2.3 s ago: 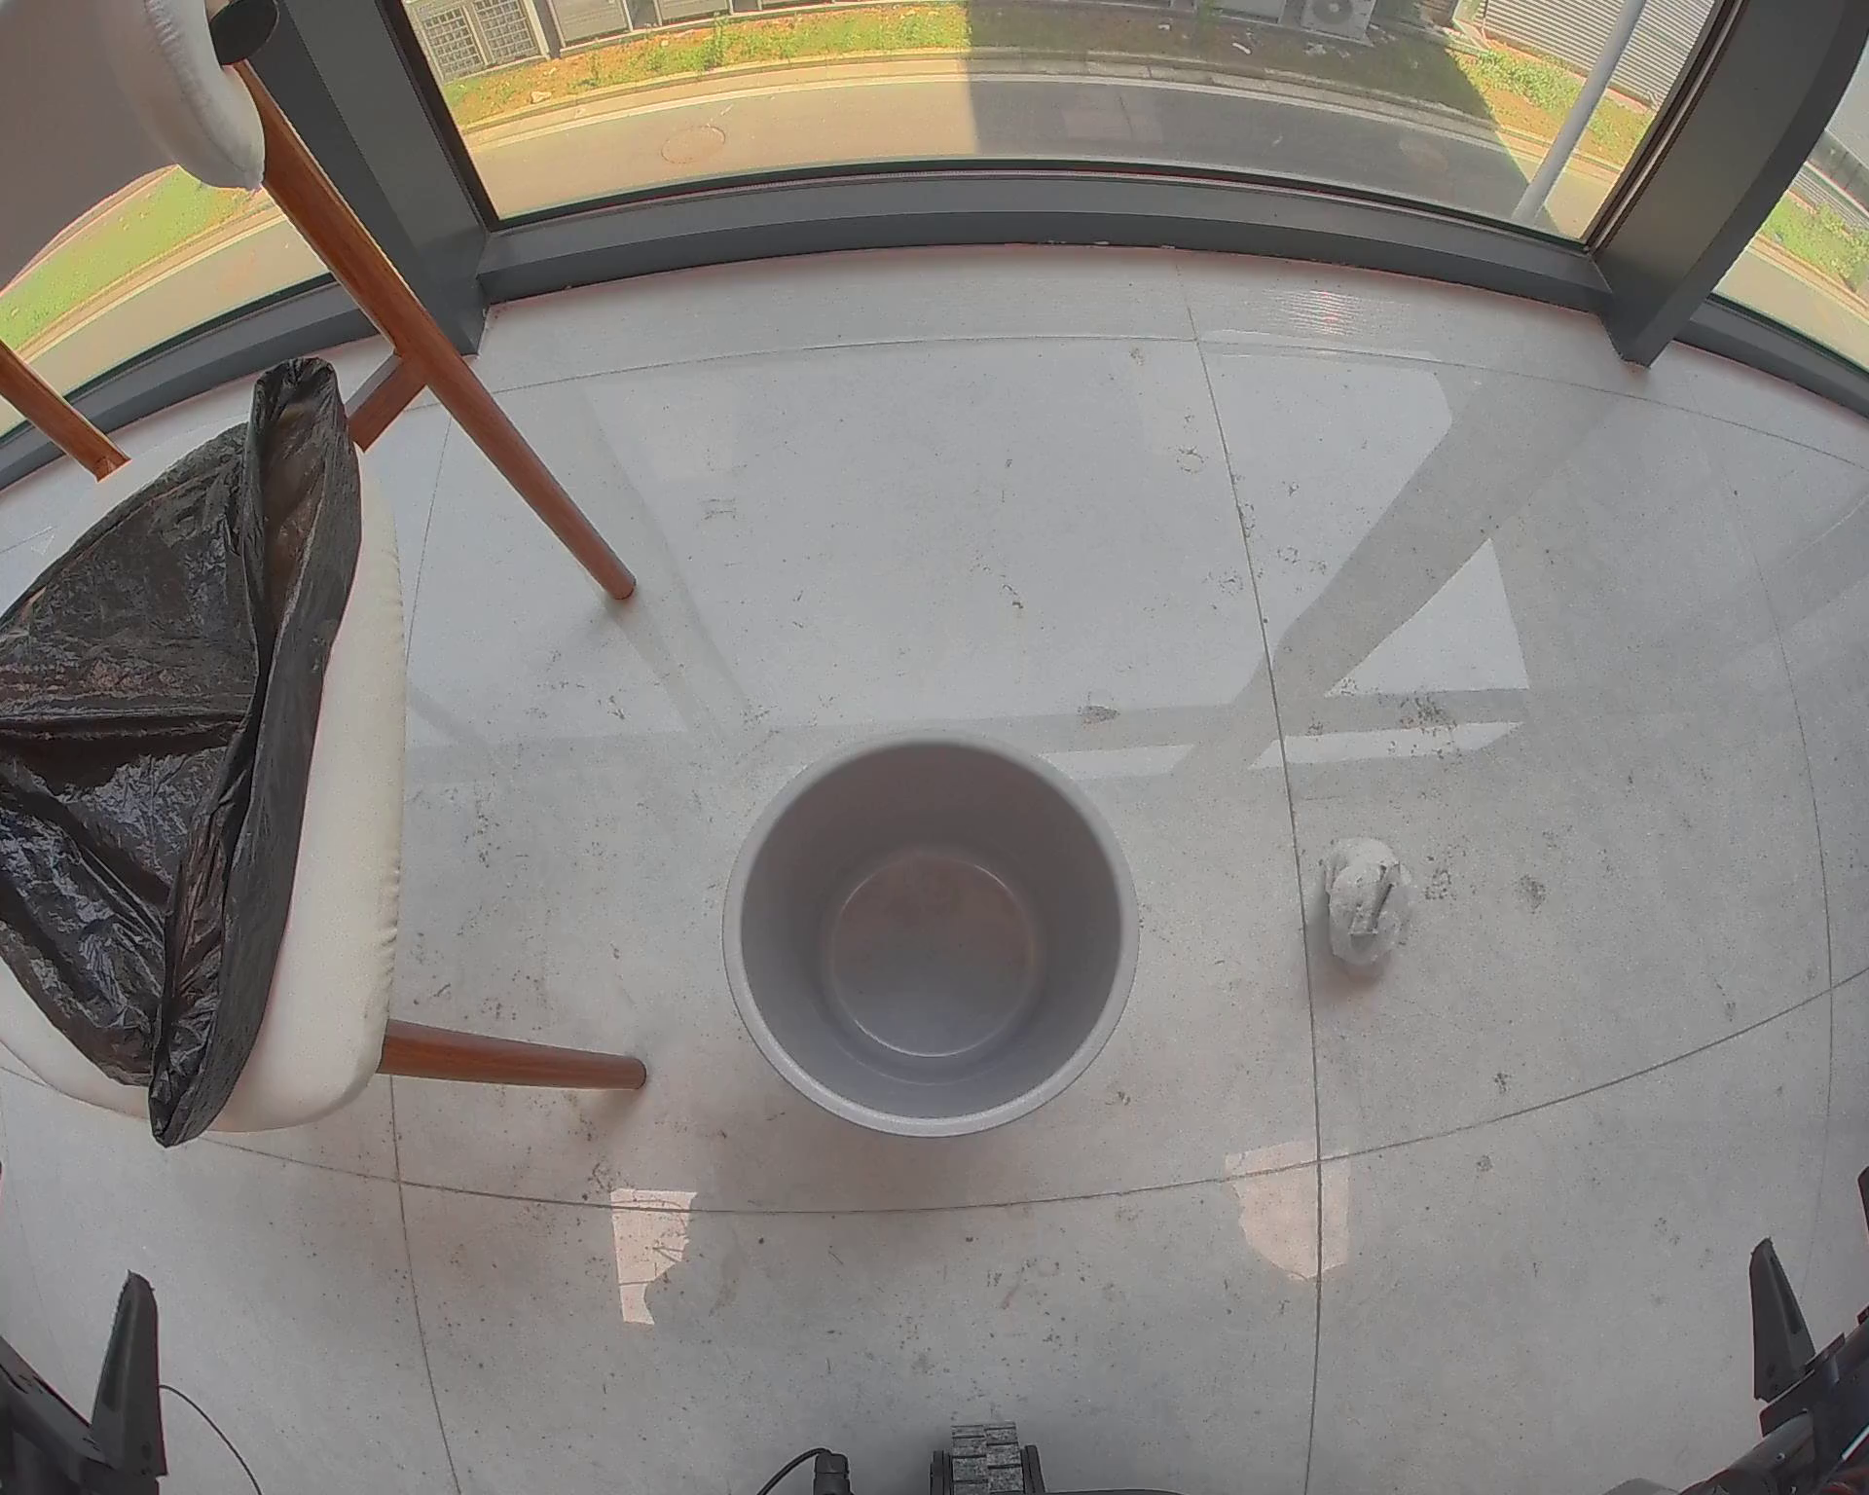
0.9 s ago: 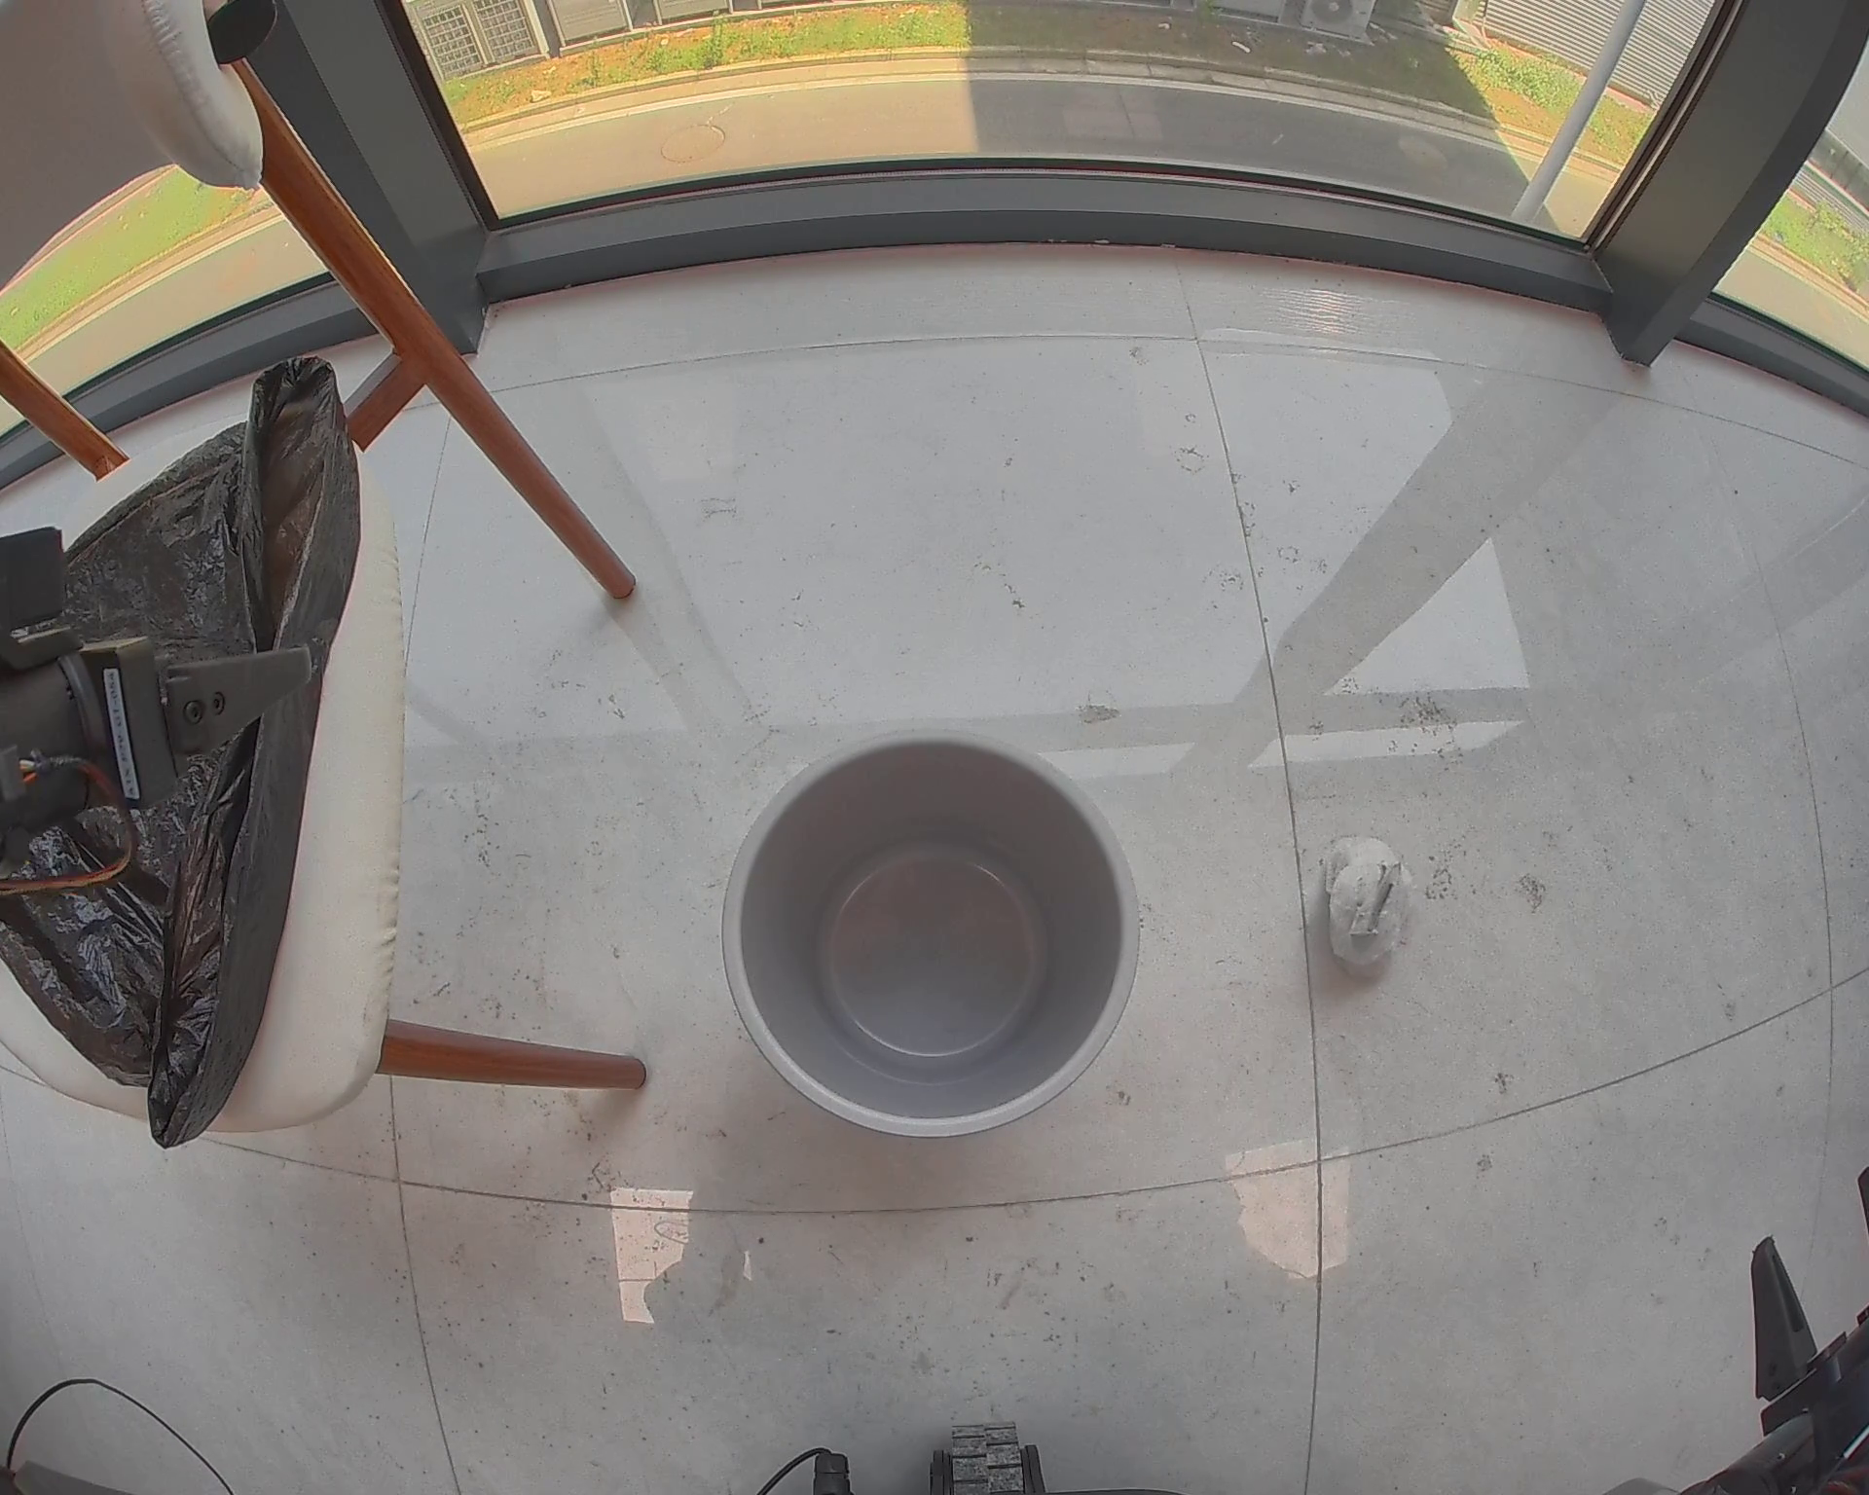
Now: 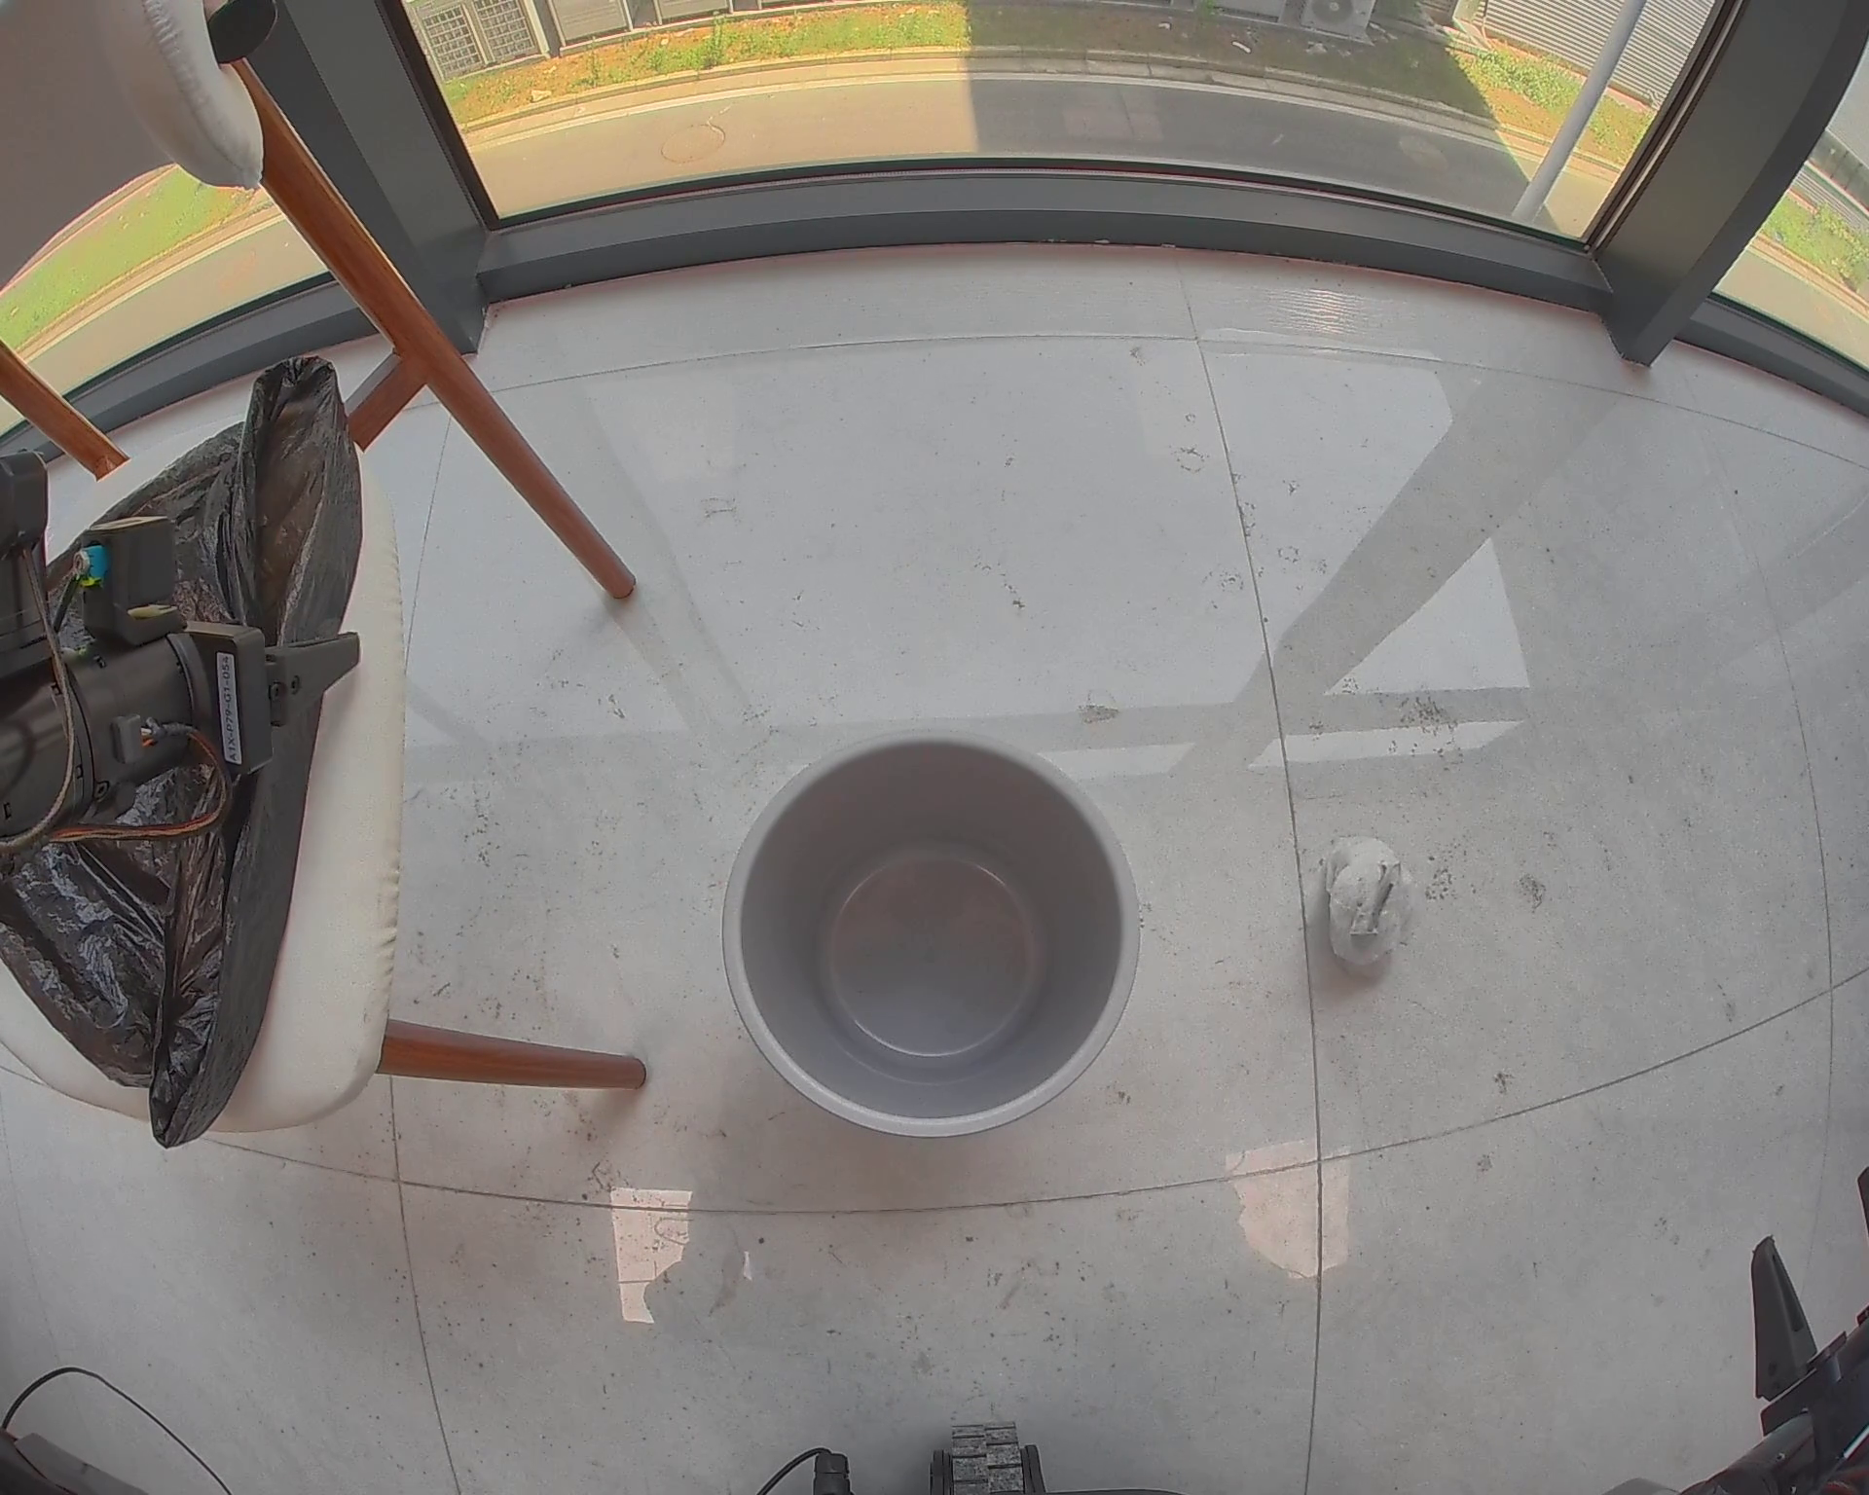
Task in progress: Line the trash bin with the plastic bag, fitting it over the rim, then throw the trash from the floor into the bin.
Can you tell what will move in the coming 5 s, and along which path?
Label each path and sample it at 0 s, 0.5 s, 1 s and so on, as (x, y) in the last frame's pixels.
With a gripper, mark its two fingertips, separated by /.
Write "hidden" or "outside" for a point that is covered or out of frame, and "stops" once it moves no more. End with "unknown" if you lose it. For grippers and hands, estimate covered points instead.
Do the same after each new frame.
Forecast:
black plastic bag: (181, 736) (168, 747) (164, 746) (187, 711) (299, 692) (520, 730) (984, 899) (1051, 1007) (1037, 989) (995, 976) (954, 965)
robot's left gripper: (247, 638)/(349, 649) (285, 676)/(292, 677) (289, 624)/(295, 620) (284, 513)/(284, 500) (289, 357)/(283, 335) (703, 589)/(702, 568) (1277, 835)/(1293, 824) (1318, 935)/(1333, 928) (1316, 942)/(1327, 936) (1145, 898)/(1153, 891) (1091, 926)/(1099, 922)

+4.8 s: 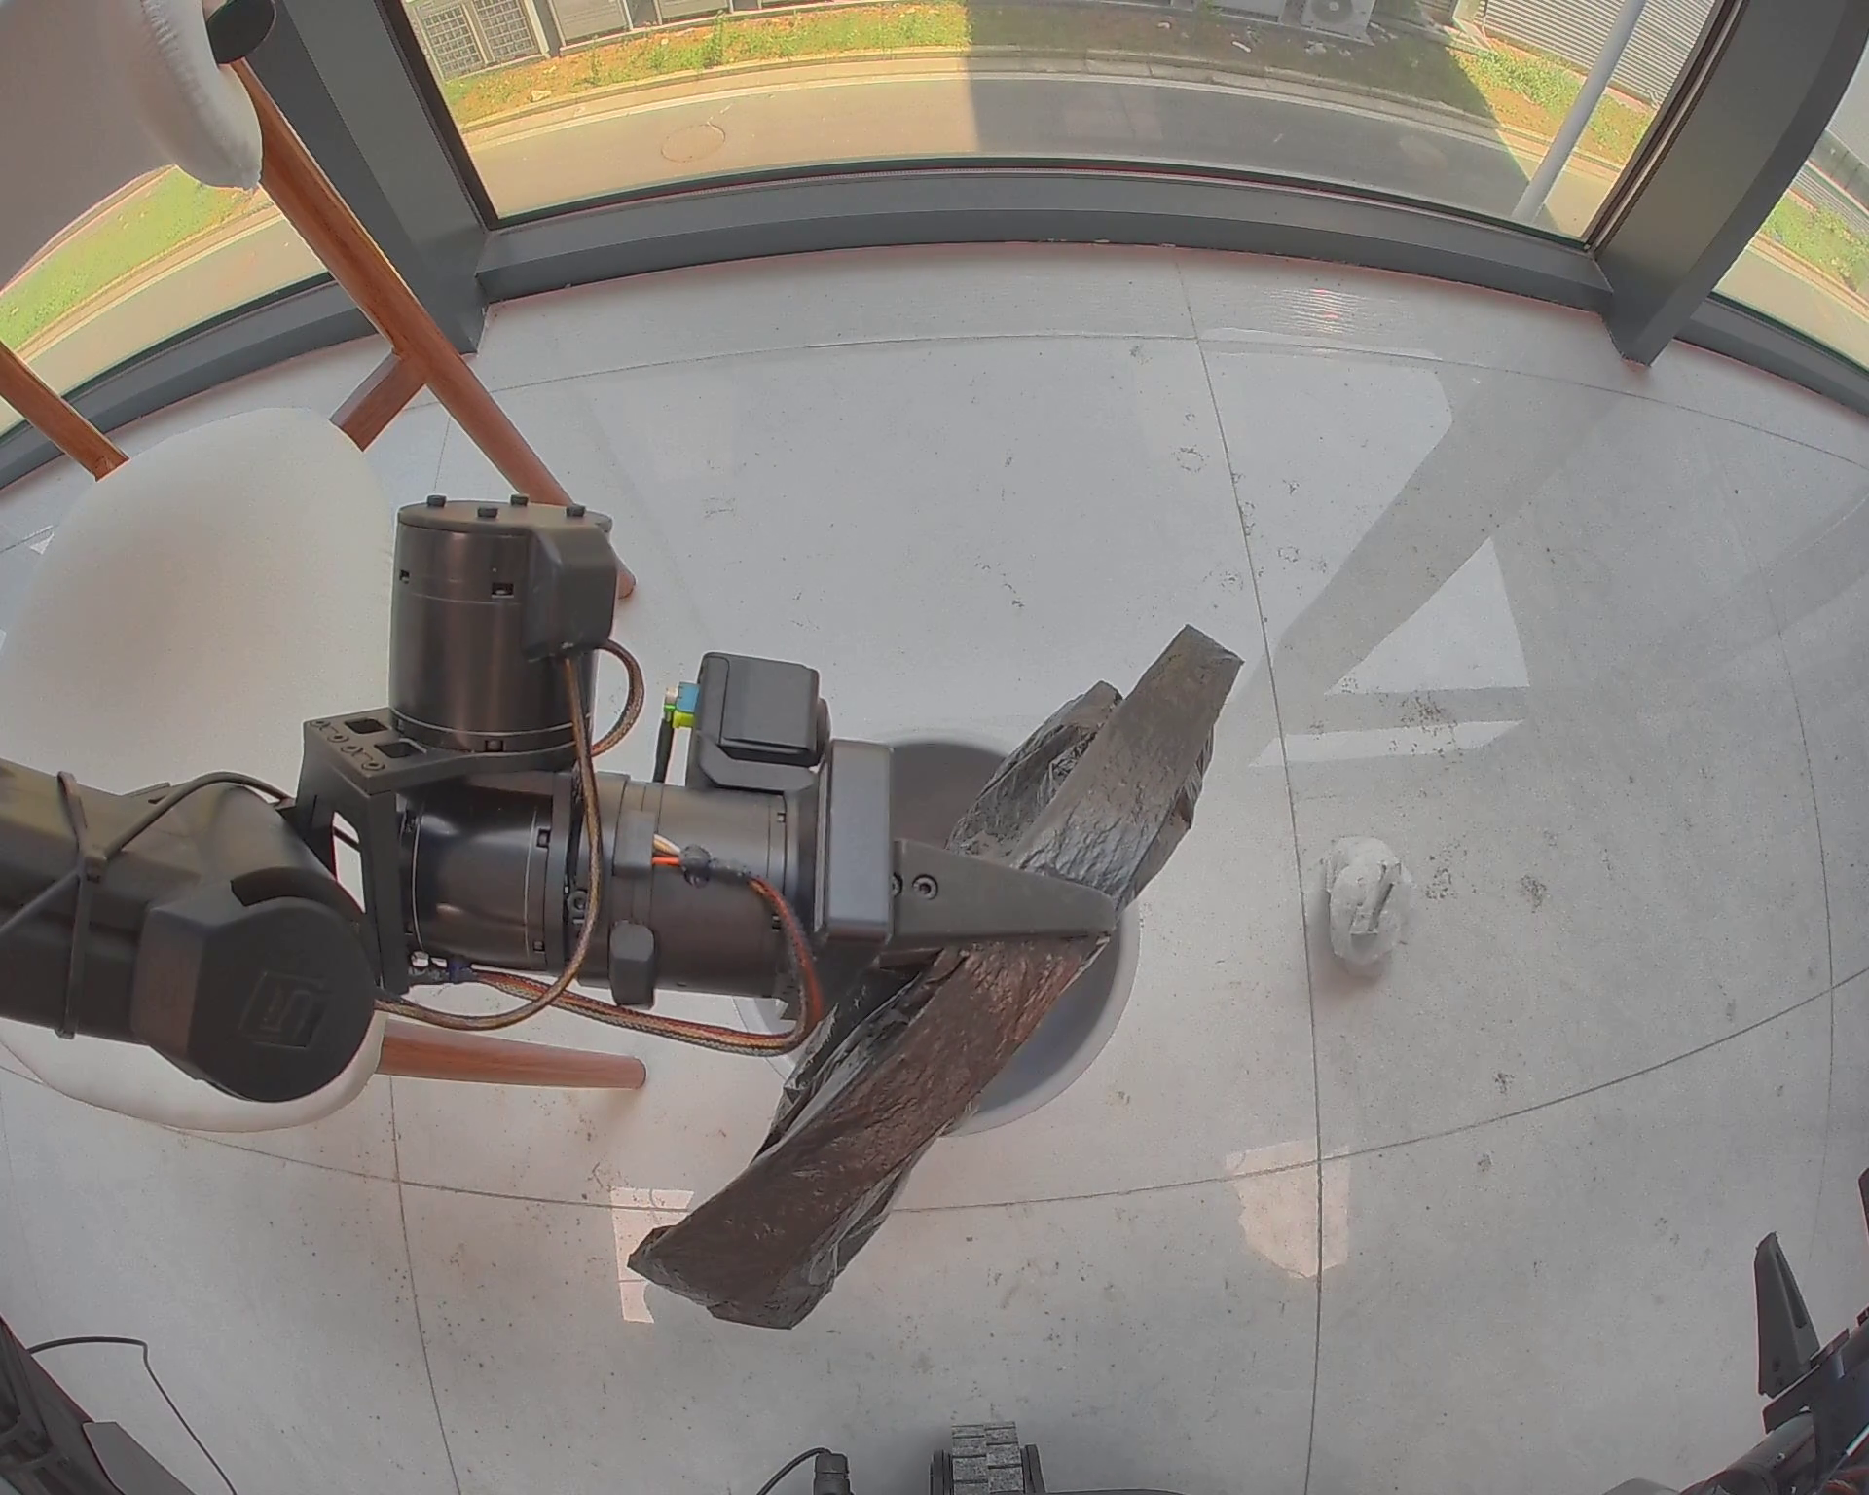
black plastic bag: (946, 972) (967, 955) (940, 968) (887, 971) (844, 967) (876, 958) (891, 960) (905, 964) (916, 958) (934, 954) (964, 957)
robot's left gripper: (1095, 910)/(1102, 905) (1103, 906)/(1110, 904) (1064, 942)/(1072, 940) (1028, 969)/(1037, 968) (940, 992)/(949, 998) (933, 1010)/(941, 1020) (942, 1026)/(950, 1035) (950, 1030)/(958, 1039) (954, 1029)/(962, 1039) (964, 1008)/(972, 1017) (976, 995)/(1111, 1127)
robot's right gripper: (1767, 1245)/(1863, 1184) (1767, 1245)/(1862, 1184) (1764, 1248)/(1860, 1184) (1851, 1089)/outside (1568, 904)/(1603, 908) (1216, 897)/(1348, 921) (1082, 855)/(1235, 885) (1041, 859)/(1193, 881) (1101, 881)/(1108, 882) (1121, 815)/(1127, 815) (1156, 859)/(1162, 858)

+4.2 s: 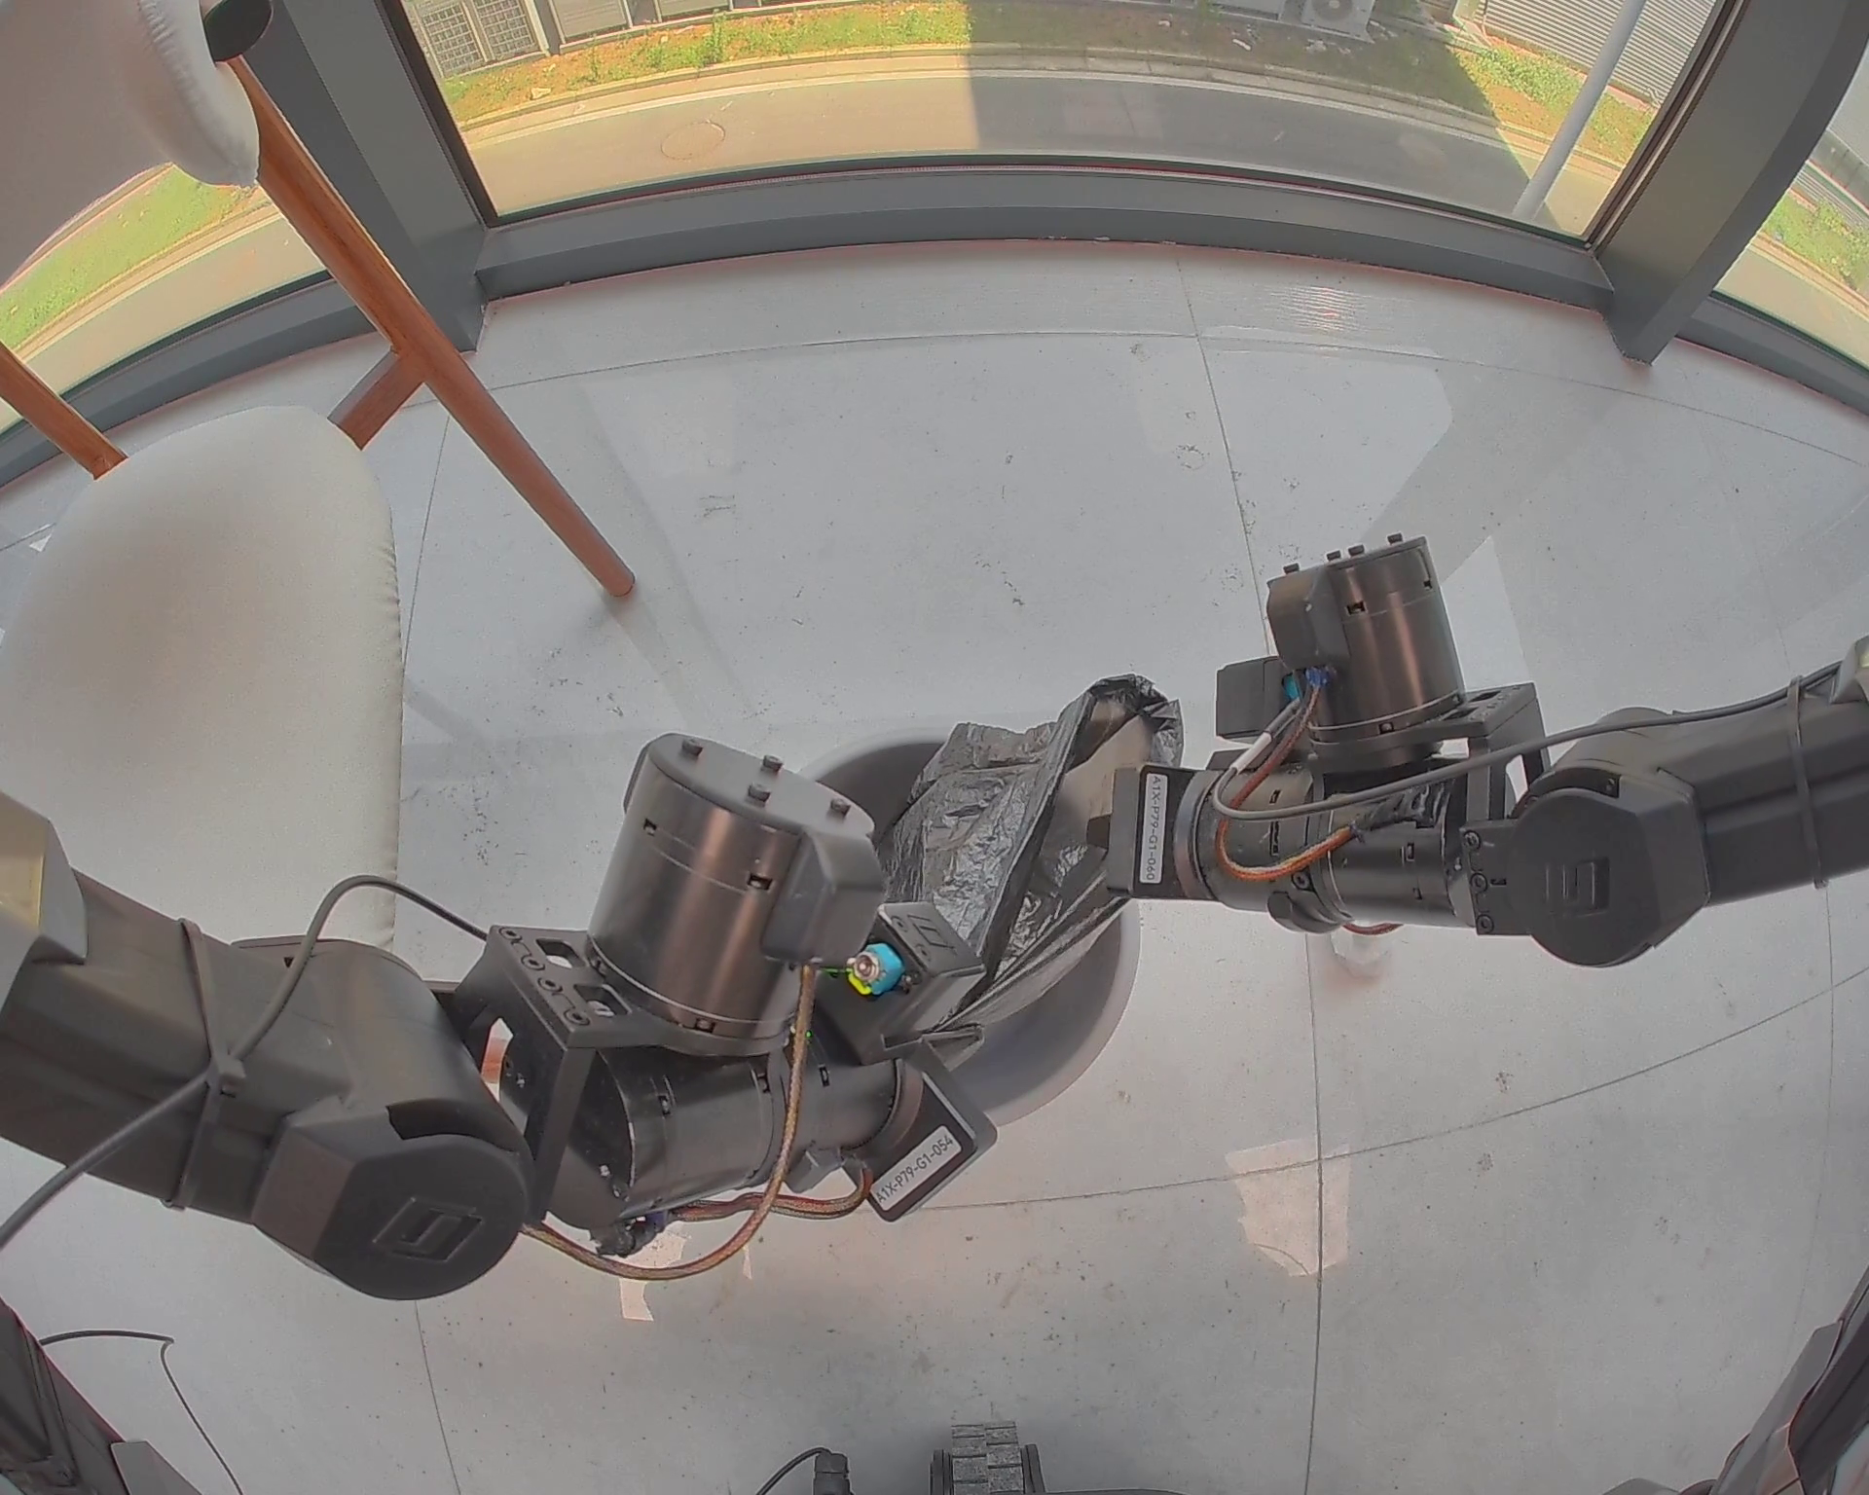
black plastic bag: (917, 952) (946, 955) (975, 958) (996, 960) (981, 959) (961, 943) (961, 908) (934, 899) (933, 916) stops
robot's left gripper: (955, 1025)/(963, 1034) (999, 1008)/(1011, 1021) (976, 985)/(1118, 1118) (951, 911)/(1094, 1021) (970, 1013)/(983, 1024) (953, 901)/(960, 906) (851, 684)/(858, 689) (791, 657)/(798, 661) (704, 629)/(844, 708) (666, 779)/(804, 875) (712, 854)/(746, 879)
robot's right gripper: (1095, 841)/(1102, 842) (1138, 820)/(1145, 819) (1156, 866)/(1162, 865) (1155, 869)/(1161, 869) (1152, 850)/(1158, 850) (1156, 856)/(1162, 855) (1162, 828)/(1168, 828) (1114, 823)/(1245, 810) (1156, 834)/(1287, 821) (1170, 859)/(1301, 842) (1181, 856)/(1311, 840)

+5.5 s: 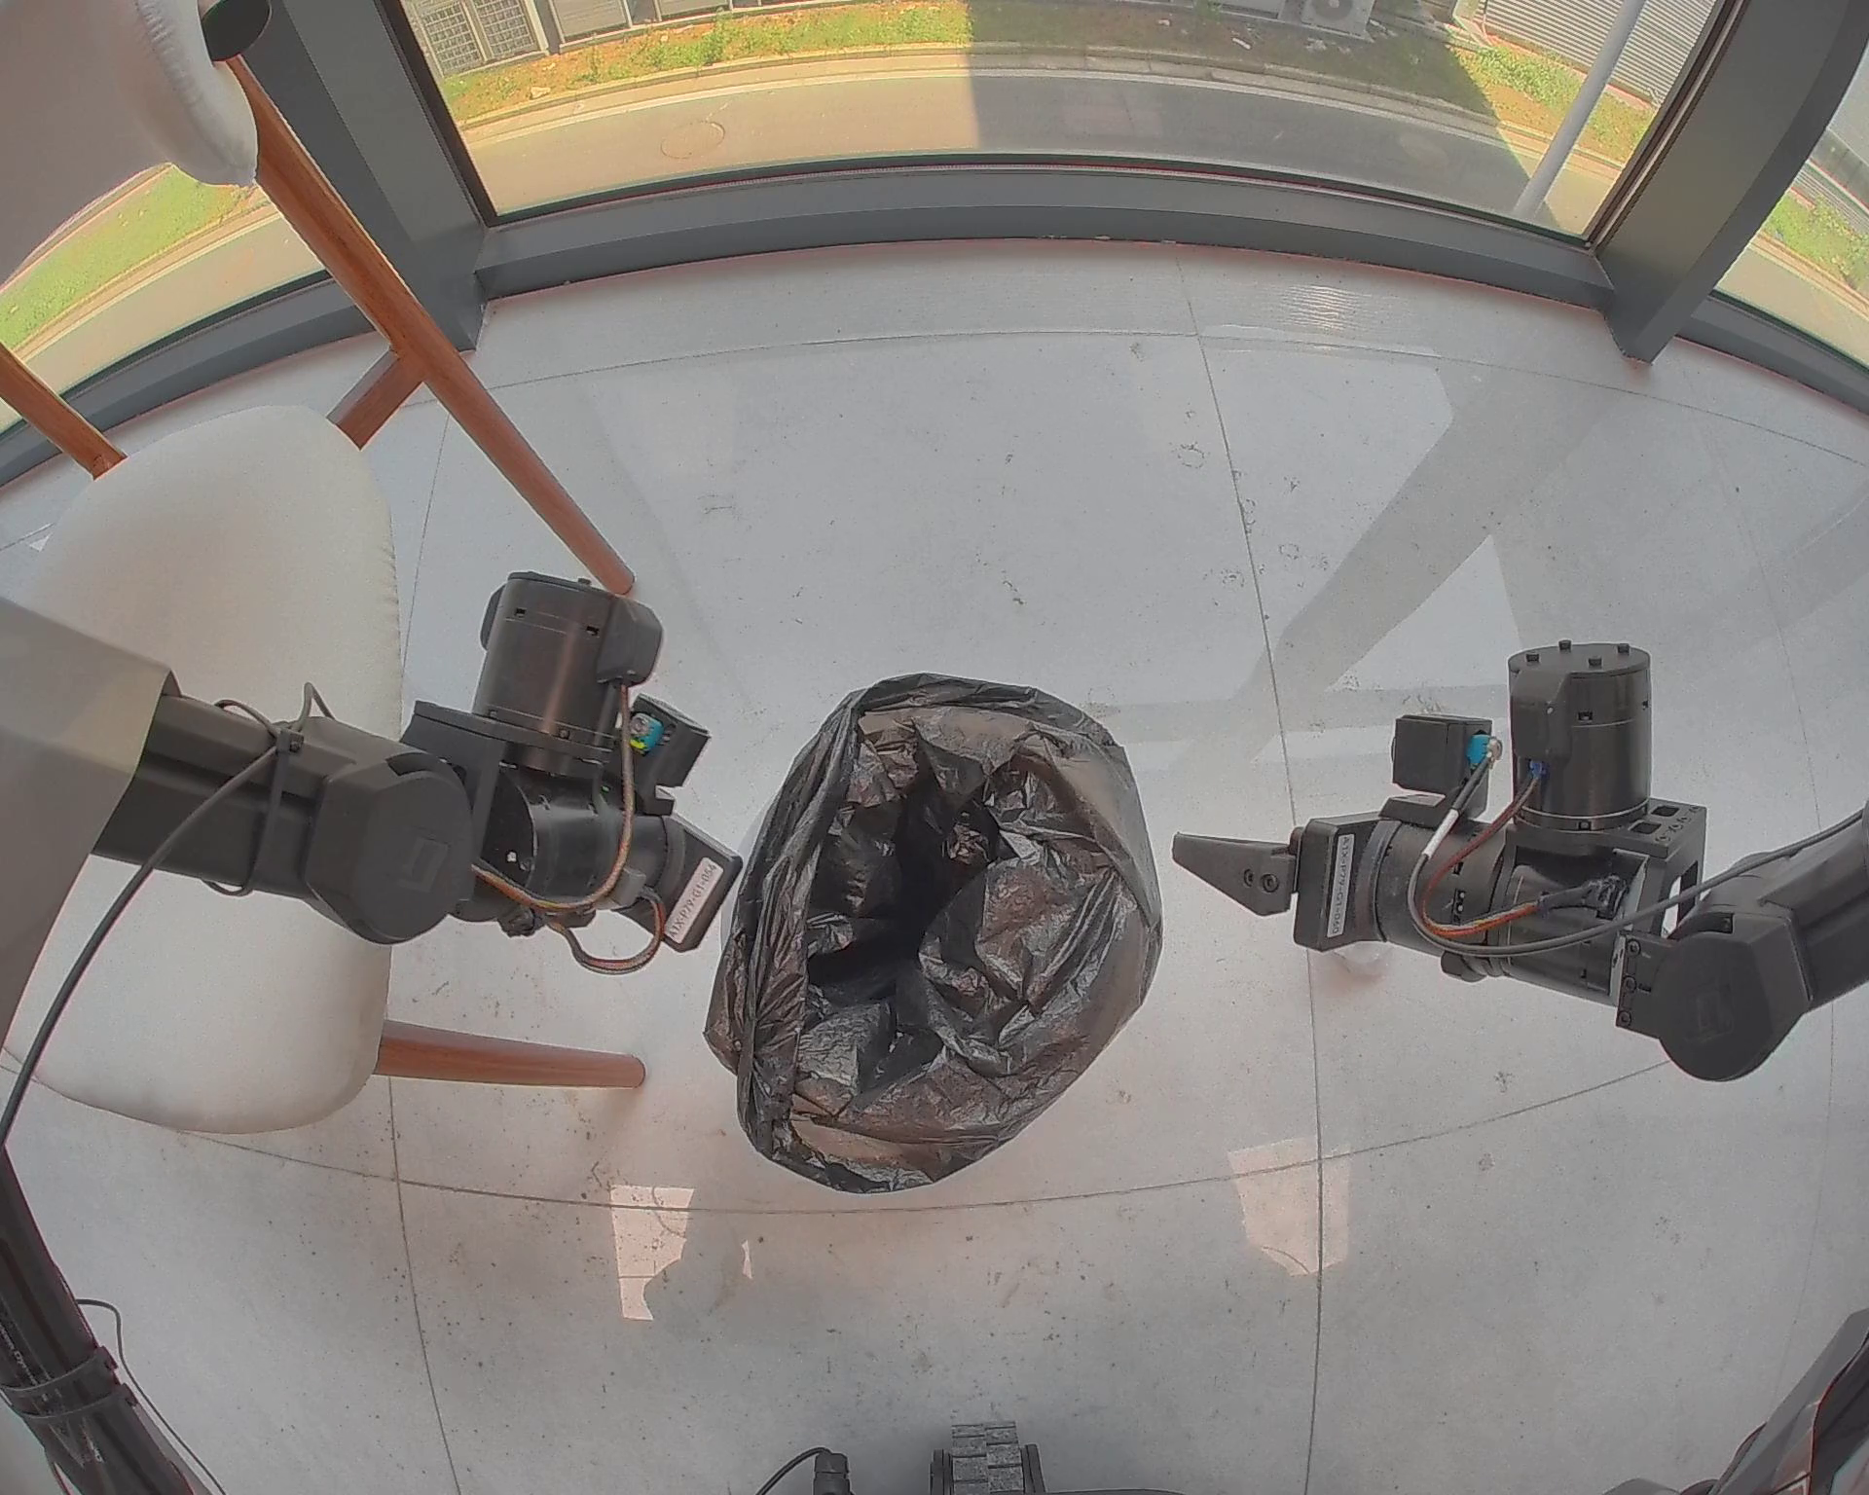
robot's left gripper: (685, 844)/(691, 848) (728, 845)/(743, 855) (691, 817)/(834, 909) (767, 871)/(776, 877) (740, 826)/(748, 831) (635, 781)/(771, 860) (574, 804)/(711, 881) (593, 783)/(734, 857) (628, 700)/(782, 790) (658, 646)/(821, 756) (660, 609)/(826, 721)
robot's right gripper: (1181, 854)/(1311, 838) (1185, 857)/(1315, 841) (1194, 875)/(1324, 857) (1202, 878)/(1330, 860) (1199, 880)/(1327, 861) (1234, 860)/(1359, 848) (1393, 820)/(1498, 823) (1435, 820)/(1536, 826) (1439, 889)/(1533, 883) (1359, 900)/(1450, 897) (1343, 902)/(1402, 902)

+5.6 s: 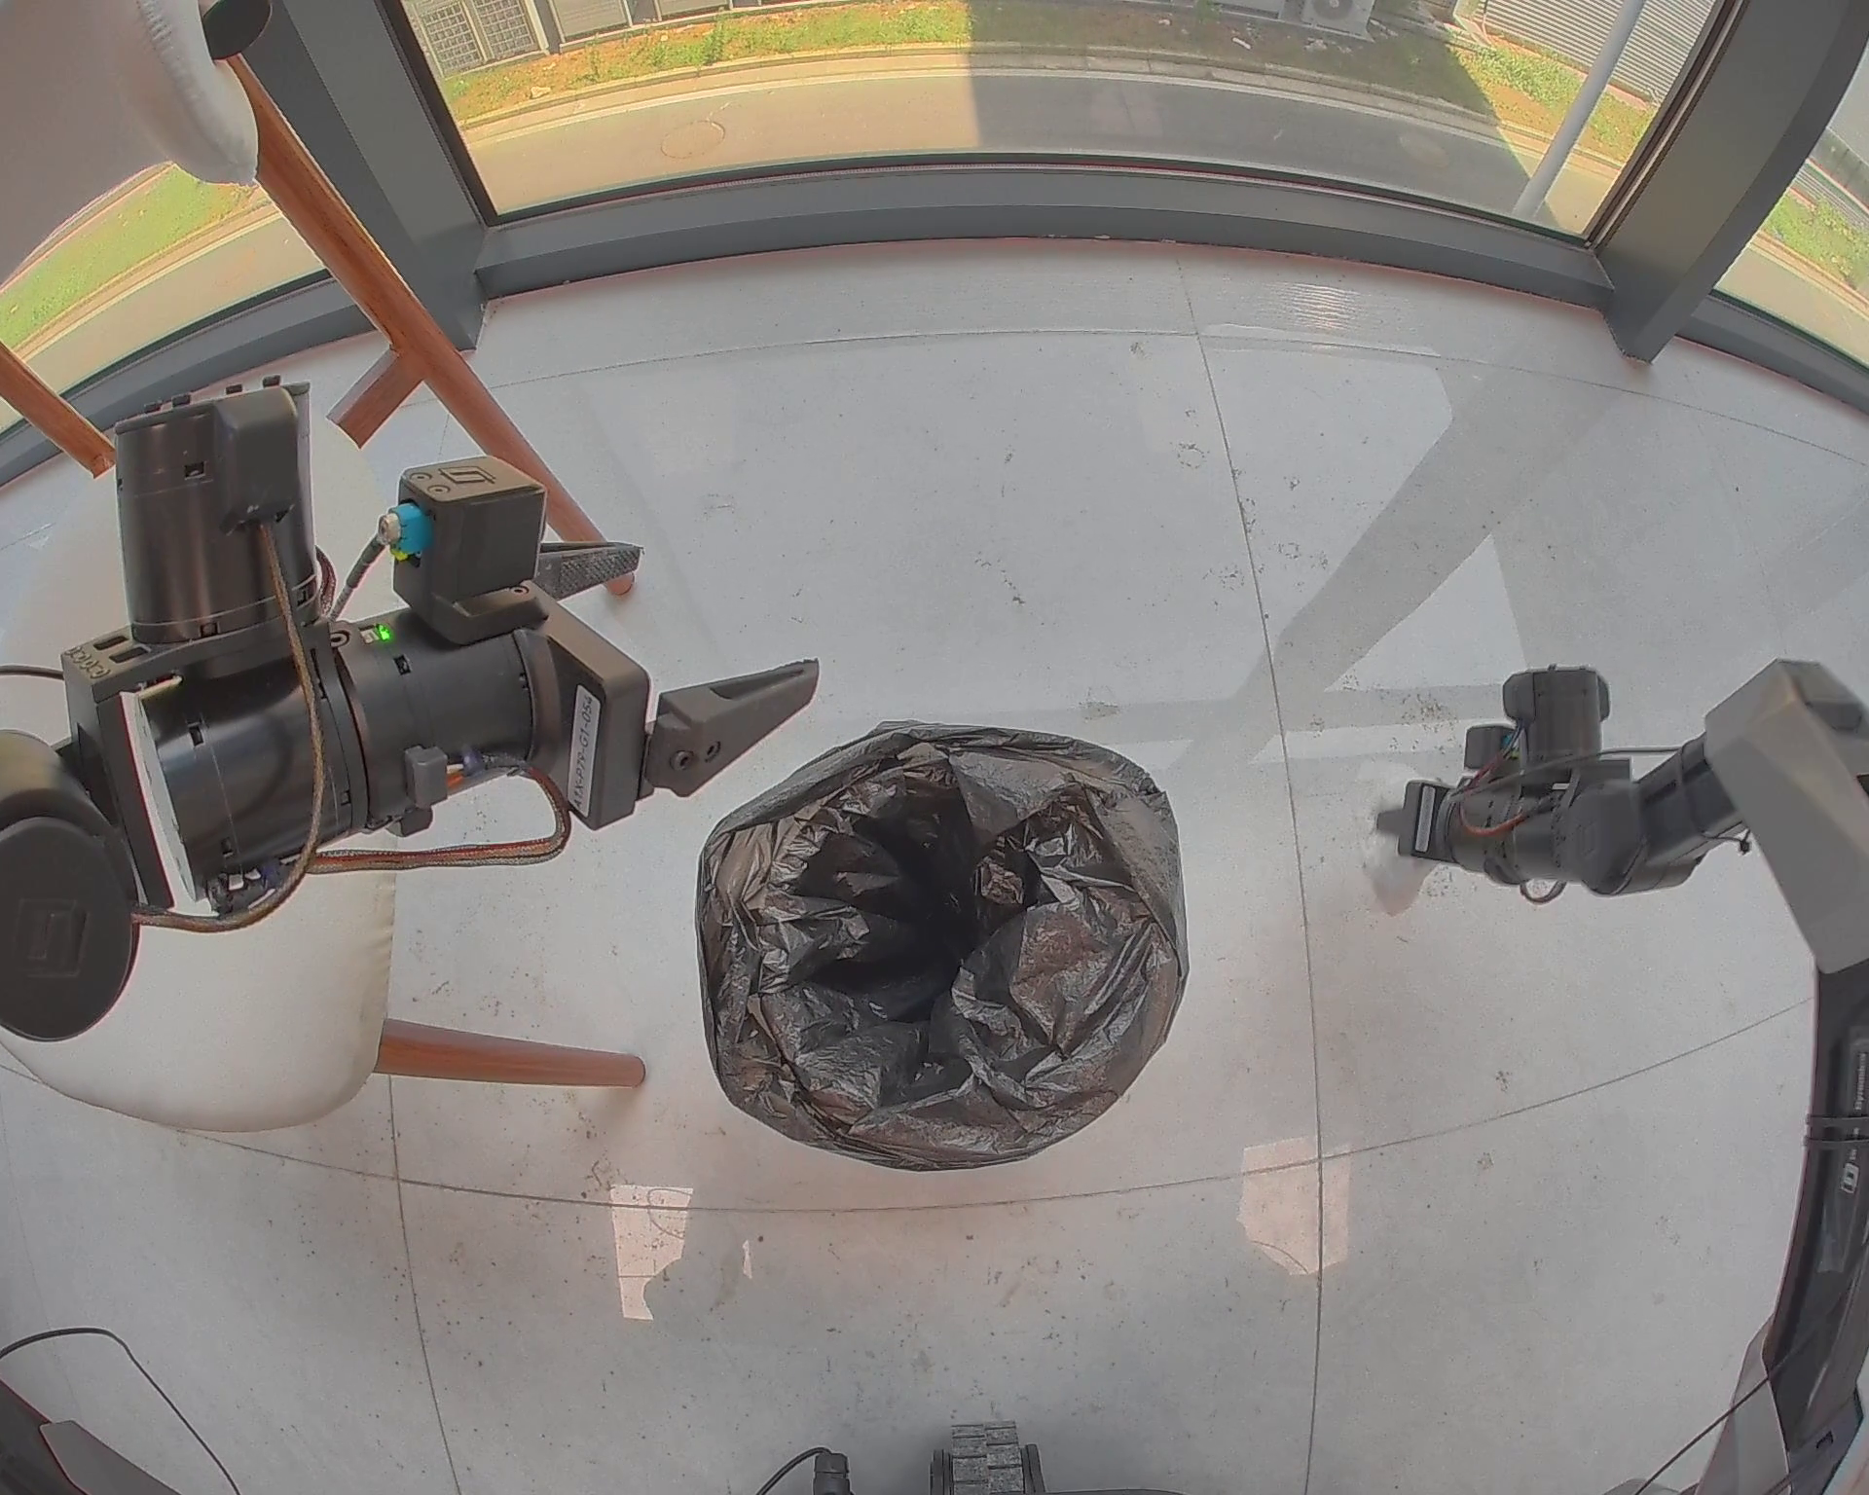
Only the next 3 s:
crumpled white paper: (1408, 838) (1207, 902) (1048, 929) (911, 946) stops
robot's left gripper: (627, 561)/(800, 668) (639, 549)/(821, 654) (649, 534)/(838, 642) (600, 499)/(793, 593) (249, 478)/(412, 481) (18, 894)/(143, 919) (85, 1242)/(218, 1304)
robot's right gripper: (1386, 827)/(1405, 830) (1204, 773)/(1228, 783) (986, 916)/(1030, 917) (985, 725)/(1135, 769) (1510, 662)/(1607, 718) (1800, 1050)/outside (1744, 1253)/(1844, 1186)

